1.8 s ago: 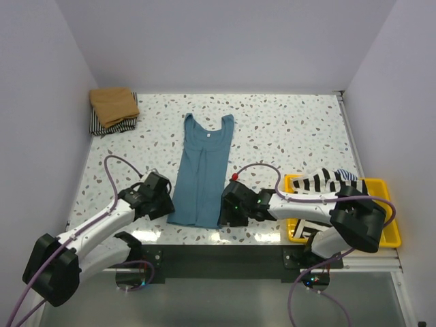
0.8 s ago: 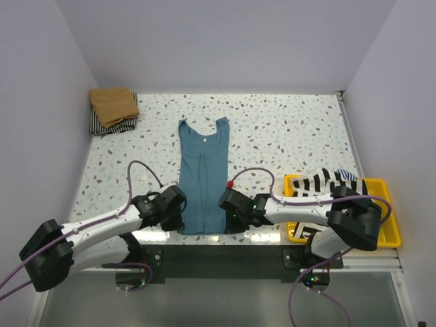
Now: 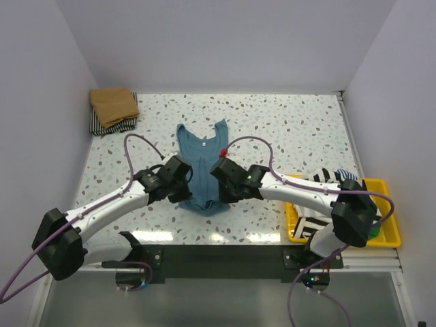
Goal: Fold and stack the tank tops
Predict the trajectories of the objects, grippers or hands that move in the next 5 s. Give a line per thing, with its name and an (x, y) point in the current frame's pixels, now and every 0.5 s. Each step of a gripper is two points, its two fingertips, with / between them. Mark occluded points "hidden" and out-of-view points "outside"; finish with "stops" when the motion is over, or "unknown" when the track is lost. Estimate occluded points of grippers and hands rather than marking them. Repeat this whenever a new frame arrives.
blue tank top: (204, 171) (204, 165) (203, 162) (202, 159) (206, 168) (211, 175) (215, 178) stops
robot's left gripper: (190, 197)/(190, 197) (190, 165)/(190, 165) (183, 151)/(195, 145) (180, 146)/(187, 142) (187, 180)/(193, 177) (182, 192)/(190, 189) (182, 207)/(194, 203) (188, 208)/(198, 204) (183, 199)/(192, 195) (168, 151)/(171, 149) (163, 144)/(166, 142)
robot's right gripper: (221, 200)/(221, 200) (216, 165)/(216, 165) (218, 147)/(229, 148) (213, 154)/(220, 154) (212, 177)/(219, 177) (221, 191)/(234, 190) (237, 204)/(249, 204) (237, 210)/(248, 211) (235, 204)/(246, 205) (194, 148)/(202, 147) (184, 148)/(191, 148)

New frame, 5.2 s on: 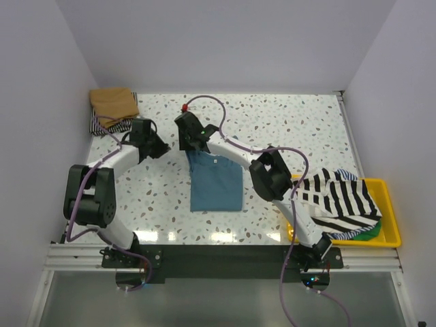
robot's left gripper: (168, 150)/(170, 149) (191, 185)/(193, 184) (199, 200)/(199, 200) (198, 200)/(198, 200) (199, 199)/(199, 199) (200, 198)/(200, 198) (201, 197)/(202, 196) (198, 198)/(202, 196) (189, 192)/(199, 188) (184, 206)/(196, 203) (188, 205)/(194, 204)
robot's right gripper: (183, 146)/(190, 145) (190, 144)/(191, 144) (193, 145)/(193, 145) (203, 138)/(203, 138) (205, 135)/(205, 135) (211, 139)/(211, 139) (206, 136)/(208, 136) (208, 116)/(215, 117) (235, 169)/(242, 169) (236, 210)/(244, 211) (234, 212)/(243, 215)

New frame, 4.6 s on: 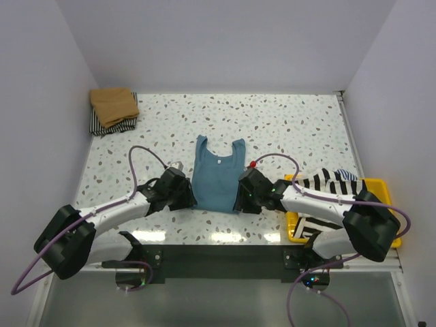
blue tank top: (219, 179) (219, 179) (218, 186) (217, 198) (221, 183) (220, 163) (220, 164) (221, 167) (223, 169) stops
robot's left gripper: (185, 205)/(196, 203) (190, 205)/(194, 204) (196, 210)/(196, 210) (195, 222)/(195, 222) (195, 174)/(195, 174) (191, 137)/(202, 131) (183, 173)/(191, 169) (193, 179)/(199, 176) (198, 134)/(205, 131) (197, 171)/(201, 169) (200, 179)/(203, 178)
robot's right gripper: (234, 209)/(242, 211) (233, 212)/(241, 214) (236, 212)/(236, 212) (237, 217)/(238, 217) (241, 176)/(241, 176) (235, 138)/(249, 141) (235, 156)/(248, 156) (239, 176)/(242, 177) (215, 186)/(222, 188) (213, 154)/(215, 154) (203, 153)/(204, 153)

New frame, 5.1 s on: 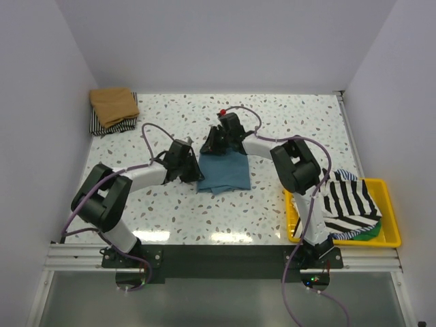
blue tank top: (223, 169) (223, 169) (223, 169) (222, 168) (223, 168) (217, 160) (190, 141) (164, 126) (151, 116) (137, 109) (127, 108)
robot's left gripper: (201, 179)/(203, 178) (189, 165)/(201, 161) (191, 169)/(205, 165) (196, 168)/(209, 166) (206, 165)/(216, 164) (209, 161)/(209, 161) (175, 137)/(175, 137) (146, 119)/(146, 119) (137, 101)/(137, 101) (124, 93)/(124, 93) (102, 102)/(107, 101)
robot's right gripper: (201, 151)/(204, 152) (210, 139)/(215, 140) (222, 184)/(222, 184) (222, 187)/(222, 187) (221, 187)/(221, 187) (217, 185)/(223, 185) (217, 175)/(228, 174) (217, 176)/(228, 175) (214, 179)/(225, 178) (212, 180)/(223, 179) (212, 184)/(222, 182)

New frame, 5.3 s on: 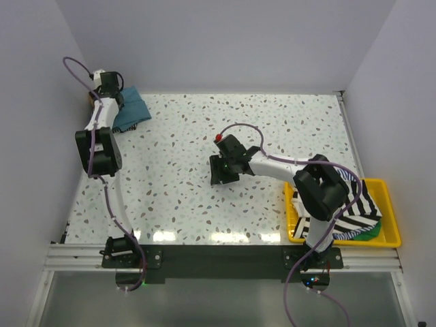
black-and-white wide-striped tank top: (334, 204) (334, 204) (334, 204) (334, 204) (333, 205) (332, 204) (328, 194) (292, 148) (236, 128) (215, 149) (212, 151)
robot's left gripper: (102, 111)/(113, 106) (94, 94)/(110, 84) (181, 134)/(199, 131) (219, 175)/(234, 181) (217, 175)/(232, 182) (217, 175)/(232, 182) (214, 173)/(229, 180) (197, 155)/(213, 160) (178, 147)/(197, 147) (188, 174)/(203, 172) (192, 170)/(205, 167)
robot's right gripper: (212, 184)/(222, 182) (213, 180)/(224, 179) (243, 165)/(258, 166) (304, 184)/(322, 195) (309, 190)/(321, 201) (313, 196)/(314, 196) (328, 146)/(328, 146) (301, 86)/(301, 86) (181, 90)/(196, 94) (239, 142)/(247, 142) (249, 195)/(257, 192)

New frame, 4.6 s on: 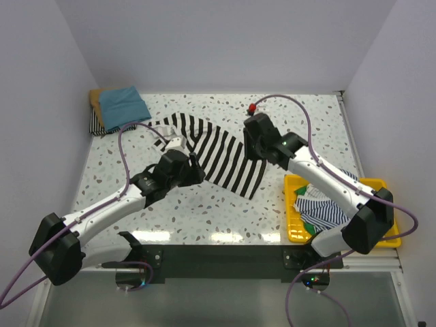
black-and-white wide-striped tank top: (213, 151) (212, 151) (211, 151) (203, 152) (199, 154) (217, 154) (217, 154) (217, 154) (217, 154) (218, 150) (205, 126)
robot's left gripper: (189, 175)/(204, 173) (192, 170)/(206, 167) (192, 169)/(205, 166) (183, 166)/(195, 162) (164, 151)/(176, 145) (188, 193)/(199, 190) (205, 193)/(213, 192) (215, 196)/(223, 195) (216, 194)/(217, 194) (187, 176)/(187, 176) (141, 83)/(141, 83)
robot's right gripper: (246, 153)/(251, 152) (248, 195)/(256, 192) (246, 196)/(249, 193) (209, 182)/(209, 182) (234, 130)/(234, 130) (272, 173)/(272, 173) (273, 170)/(273, 170) (273, 168)/(273, 168) (273, 166)/(273, 166) (276, 154)/(276, 154) (281, 91)/(281, 91)

